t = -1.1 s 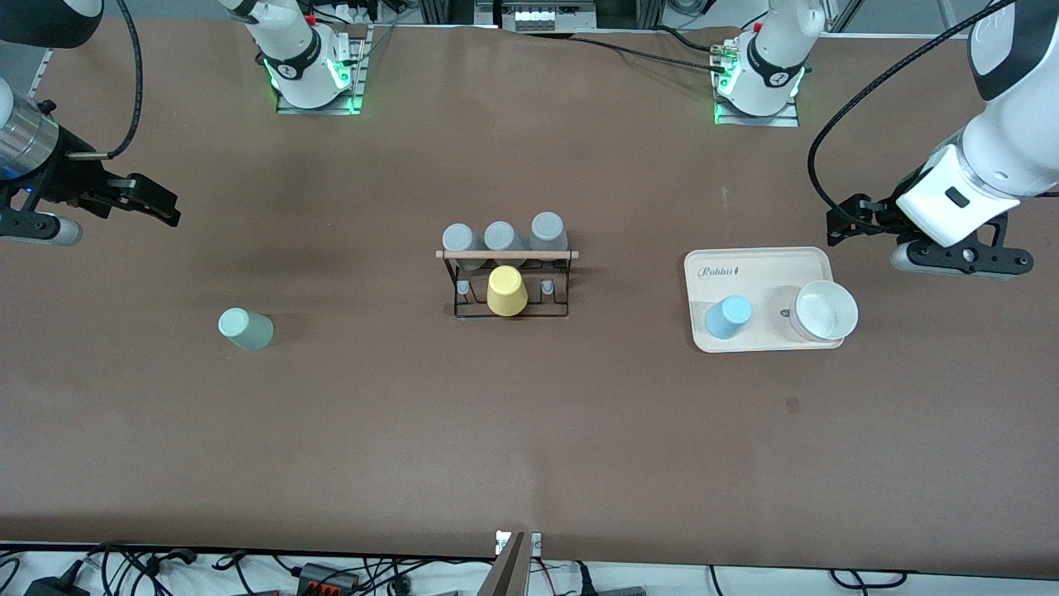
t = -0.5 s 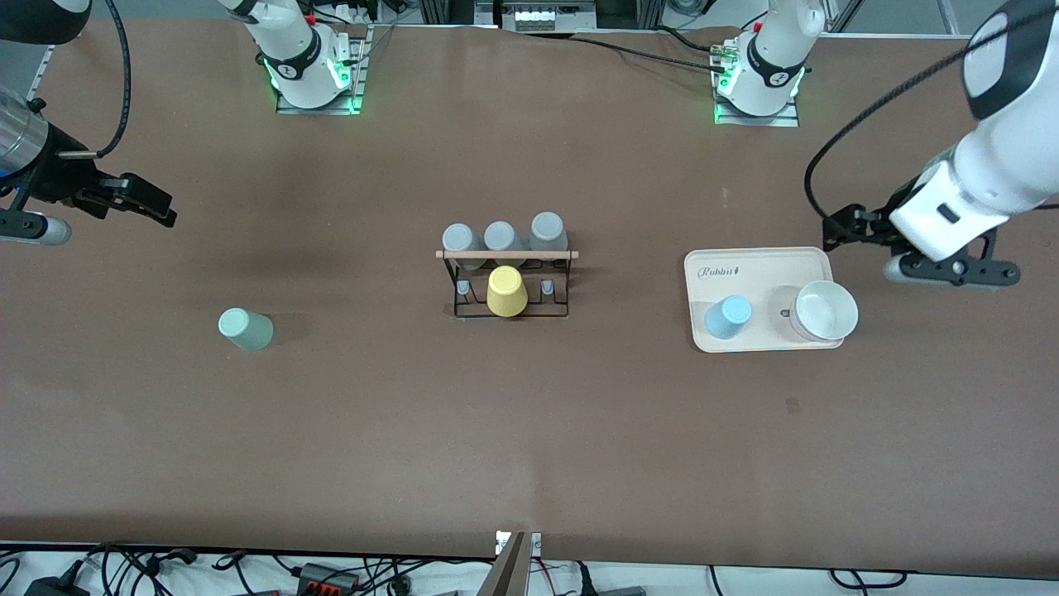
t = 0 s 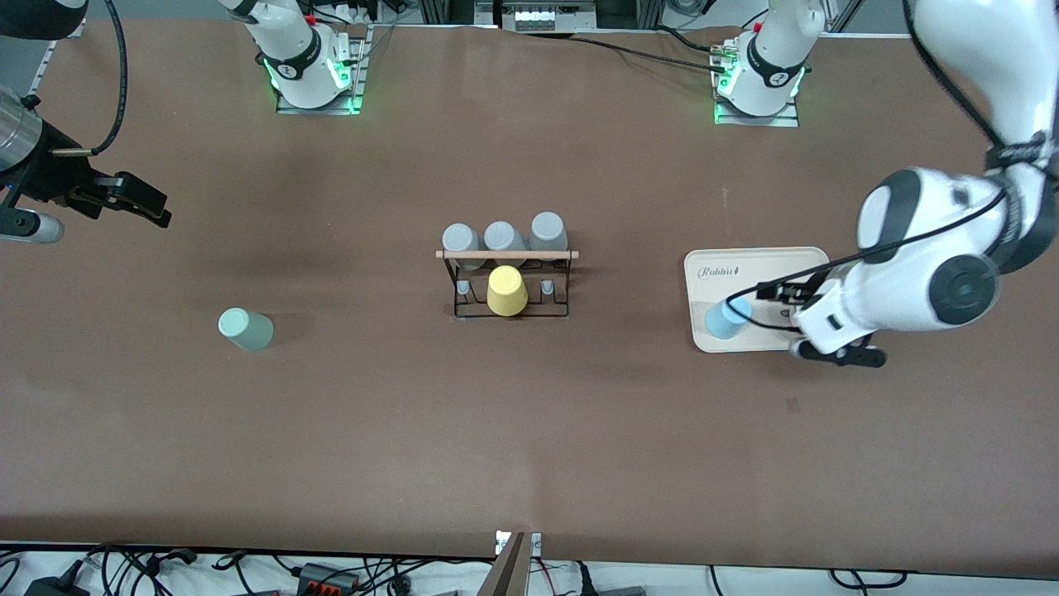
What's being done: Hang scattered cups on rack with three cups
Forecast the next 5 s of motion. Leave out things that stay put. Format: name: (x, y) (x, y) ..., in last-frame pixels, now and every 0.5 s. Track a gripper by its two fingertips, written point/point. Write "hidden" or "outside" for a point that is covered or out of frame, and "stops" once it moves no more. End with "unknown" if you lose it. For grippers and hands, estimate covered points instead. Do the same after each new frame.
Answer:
light blue cup: (728, 316) (728, 316) (727, 317) (712, 323) (657, 311) hidden hidden hidden hidden (546, 298) (546, 298)
pale green cup: (245, 328) (245, 328) (245, 328) (245, 328) (245, 328) (245, 328) (245, 328) (254, 327) (267, 325) (280, 323) (345, 311)
robot's left gripper: (762, 294)/(813, 300) (712, 319)/(757, 327) (707, 308)/(750, 315) (707, 309)/(739, 316) (620, 285)/(657, 292) (538, 272)/(575, 273) (529, 272)/(564, 273) (536, 289)/(585, 290) (717, 320)/(773, 305) (812, 300)/(872, 290) (784, 273)/(843, 270)
robot's right gripper: (101, 213)/(165, 221) (102, 214)/(165, 222) (103, 215)/(166, 223) (103, 215)/(166, 223) (104, 216)/(168, 224) (149, 263)/(206, 270) (194, 320)/(243, 322) (212, 324)/(257, 324) (224, 324)/(254, 324) (239, 320)/(273, 319) (330, 296)/(365, 299)

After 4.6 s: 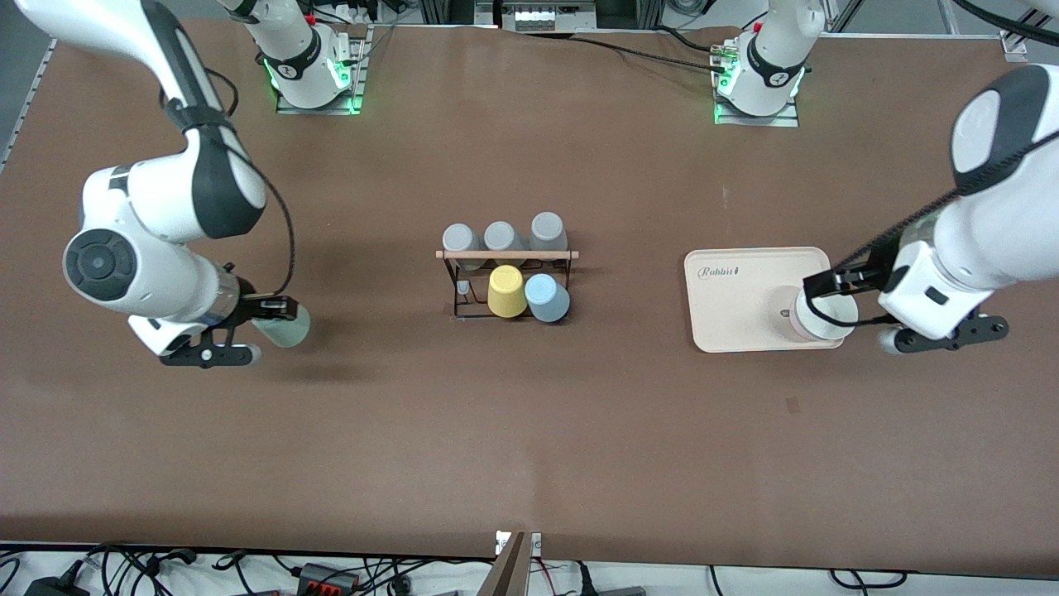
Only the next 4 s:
pale green cup: (283, 323) (369, 307) (440, 295) (460, 299) stops
robot's left gripper: (807, 292)/(866, 283) (786, 268)/(845, 266) (798, 255)/(859, 257) (798, 247)/(860, 249) (797, 248)/(860, 251) (803, 250)/(866, 253) (809, 254)/(873, 256) stops
robot's right gripper: (255, 314)/(290, 314) (357, 287)/(392, 292) (424, 273)/(458, 282) (437, 281)/(469, 290) (450, 290)/(482, 297) (409, 295)/(461, 302) (220, 302)/(279, 315) (100, 263)/(165, 272) (131, 214)/(194, 221)

